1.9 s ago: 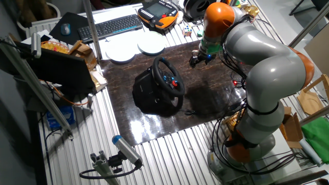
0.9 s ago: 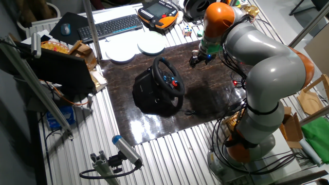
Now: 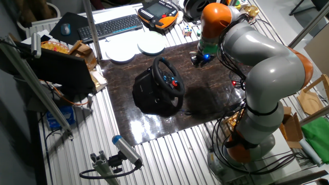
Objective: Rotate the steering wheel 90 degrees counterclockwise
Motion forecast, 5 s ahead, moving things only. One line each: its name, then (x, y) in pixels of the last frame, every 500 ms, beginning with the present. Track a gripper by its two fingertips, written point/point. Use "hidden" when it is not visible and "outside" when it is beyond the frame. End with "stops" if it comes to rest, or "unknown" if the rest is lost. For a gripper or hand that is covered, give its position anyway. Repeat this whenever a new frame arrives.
gripper: (195, 66)/(200, 66) (197, 66)/(197, 66) (197, 67)/(197, 67) (194, 70)/(194, 70) (193, 71)/(193, 71) (191, 69)/(191, 69) stops

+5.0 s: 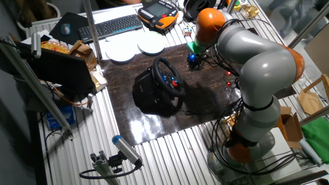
gripper: (190, 69)/(190, 69) (190, 69)/(190, 69) (189, 69)/(189, 69) (187, 70)/(187, 70) (185, 71)/(185, 71) (185, 72)/(185, 72) (183, 71)/(183, 71) (179, 71)/(179, 71) (178, 70)/(178, 71) stops

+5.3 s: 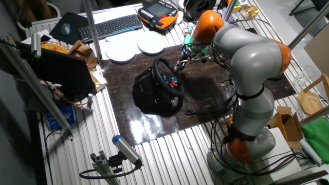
gripper: (177, 67)/(176, 70) (176, 66)/(175, 70) (176, 66)/(174, 70) (174, 66)/(172, 71) (174, 67)/(171, 71) (173, 67)/(171, 71) (173, 68)/(171, 71) stops

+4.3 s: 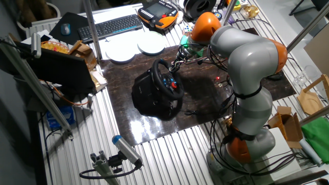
gripper: (171, 68)/(170, 71) (170, 68)/(170, 71) (170, 67)/(170, 71) (170, 67)/(170, 71) (170, 67)/(170, 71) (170, 67)/(170, 71) (170, 67)/(170, 71) (168, 66)/(169, 70) (166, 64)/(168, 69) (165, 63)/(166, 68) (163, 62)/(165, 67)

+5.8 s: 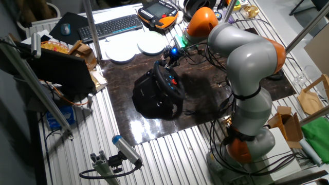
gripper: (162, 62)/(164, 66) (162, 62)/(165, 66) (162, 62)/(165, 66) (163, 62)/(165, 66) (160, 61)/(162, 66) (157, 60)/(160, 65) (156, 59)/(159, 63) (155, 58)/(158, 62) stops

